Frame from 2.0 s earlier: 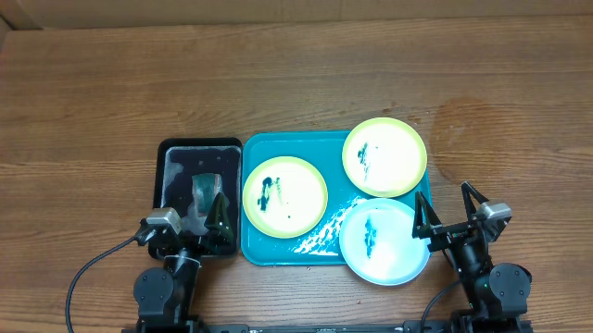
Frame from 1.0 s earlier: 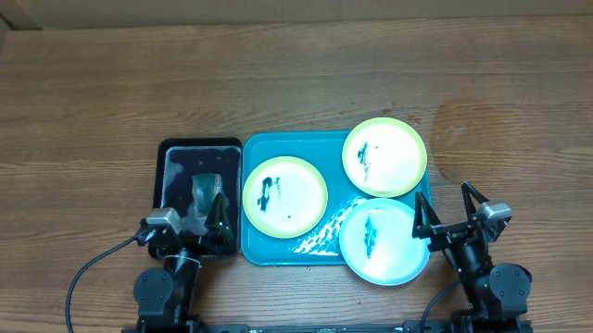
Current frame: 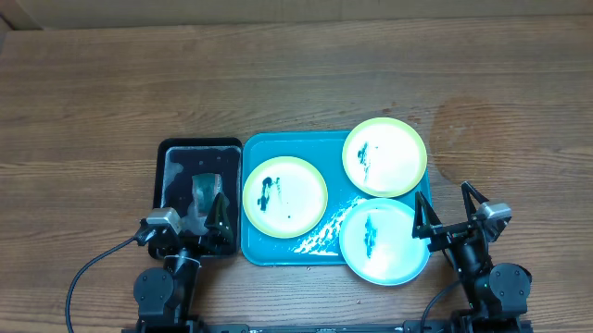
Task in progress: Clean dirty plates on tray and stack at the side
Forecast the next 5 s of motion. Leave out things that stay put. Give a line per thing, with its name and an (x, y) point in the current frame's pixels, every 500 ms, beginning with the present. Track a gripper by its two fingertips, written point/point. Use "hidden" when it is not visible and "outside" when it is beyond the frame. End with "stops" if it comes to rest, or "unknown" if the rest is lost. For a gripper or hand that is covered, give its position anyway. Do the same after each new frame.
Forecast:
robot's left gripper: (176, 198)/(219, 195) (176, 198)/(219, 195) (176, 198)/(219, 195) (176, 198)/(219, 195) (176, 198)/(219, 195) (176, 198)/(219, 195) (175, 197)/(218, 194) (168, 196)/(216, 193) (167, 175)/(215, 167) stops
robot's right gripper: (418, 192)/(462, 184) (414, 195)/(457, 184) (411, 188)/(454, 179) (395, 164)/(435, 171) (336, 177)/(374, 170) (323, 171)/(360, 161) (297, 201)/(339, 189) (292, 197)/(333, 191) (304, 196)/(335, 196) (312, 192)/(331, 194) (322, 193)/(324, 193)

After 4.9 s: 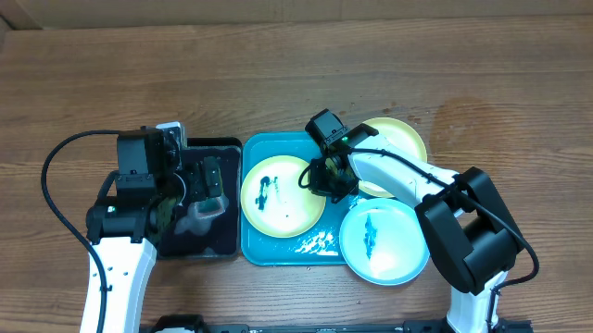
green and pink sponge: (207, 193) (207, 193) (207, 193) (207, 194) (208, 195) (208, 194) (200, 169) (189, 145) (183, 136) (183, 136) (194, 141)
robot's left gripper: (169, 176)/(216, 169) (176, 192)/(217, 185) (195, 202)/(213, 199) (200, 195)/(211, 192) (203, 197)/(213, 194) (207, 195)/(208, 195) (205, 183)/(205, 183) (182, 150)/(182, 150) (170, 144)/(170, 144) stops

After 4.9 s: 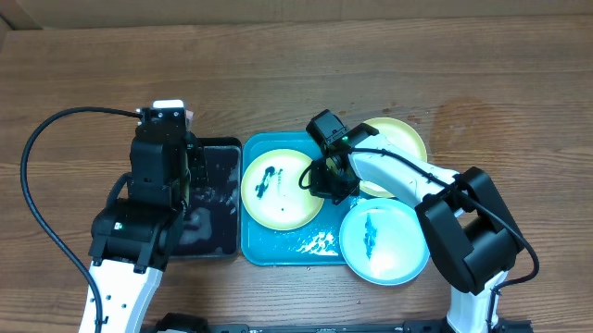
yellow plate: (283, 190) (282, 189) (280, 186) (287, 185) (290, 185) (292, 185) (293, 185) (296, 187) stops
green and pink sponge: (183, 135) (237, 164) (267, 176) (275, 181) (269, 183) (298, 186) (288, 171) (290, 180) (294, 194) (299, 197) (304, 184)
robot's left gripper: (174, 143)/(174, 143) (224, 170)/(224, 170) (268, 177)/(268, 177) (271, 180)/(271, 180) (262, 182)/(262, 182) (302, 188)/(302, 188) (293, 177)/(293, 177) (274, 175)/(274, 175) (273, 204)/(273, 204) (308, 205)/(308, 205) (311, 179)/(311, 179)
robot's right gripper: (323, 195)/(324, 195) (322, 194)/(323, 194) (319, 190)/(320, 190) (329, 193)/(329, 193) (332, 194)/(333, 194) (334, 195)/(335, 195) (336, 195)/(337, 195) stops

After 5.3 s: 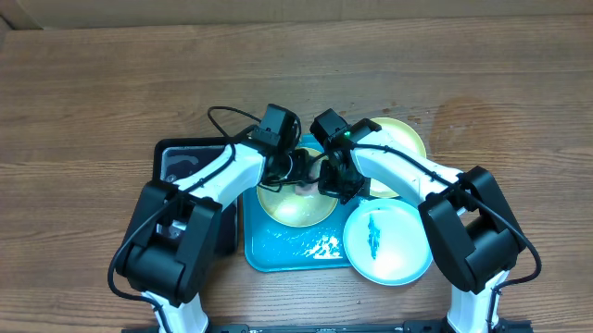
yellow plate: (297, 187) (298, 187) (299, 188) (297, 187) (292, 184) (294, 185) (305, 190) (304, 193) (289, 187) (294, 176) (314, 184)
green and pink sponge: (307, 176) (301, 189) (296, 203) (270, 203) (227, 201) (202, 200) (206, 198) stops
robot's left gripper: (299, 174)/(299, 174) (269, 180)/(269, 180) (295, 207)/(295, 207) (281, 187)/(281, 187) (219, 202)/(219, 202) (194, 196)/(195, 196) (204, 194)/(204, 193) stops
robot's right gripper: (340, 197)/(340, 197) (339, 196)/(340, 196) (339, 196)/(340, 196) (339, 196)/(340, 196) (332, 190)/(333, 191) (330, 189)/(331, 190) (343, 183)/(343, 183) (349, 205)/(349, 205) (328, 186)/(328, 186) (336, 173)/(336, 173) (376, 204)/(376, 204)

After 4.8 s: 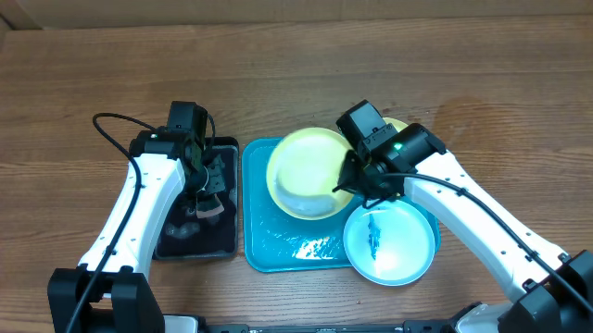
yellow plate: (311, 174) (318, 199) (316, 188) (313, 166) (310, 145) (333, 168) (341, 160) (341, 151) (332, 154) (323, 160) (322, 157)
robot's right gripper: (357, 186)/(357, 186) (371, 216)/(372, 216) (336, 173)/(336, 173) (347, 154)/(347, 154) (356, 147)/(357, 147) (376, 164)/(376, 164) (382, 159)/(382, 159) (385, 134)/(385, 134) (365, 137)/(365, 137) (349, 144)/(349, 143) (352, 138)/(353, 138)

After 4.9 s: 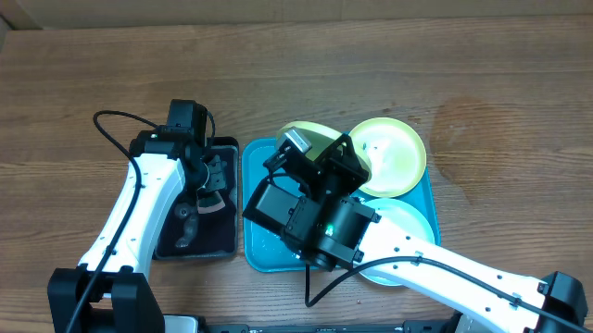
yellow plate: (323, 156) (318, 162) (320, 169) (391, 133) (469, 111) (485, 138) stops
robot's right gripper: (350, 140)/(350, 140) (343, 146)/(343, 146) (348, 156)/(349, 155) (378, 139)/(378, 139) (506, 142)/(506, 142) (512, 167)/(512, 167) (492, 135)/(518, 161) (450, 102)/(491, 126) (418, 158)/(460, 174) (412, 221)/(458, 244) (406, 258)/(433, 276)

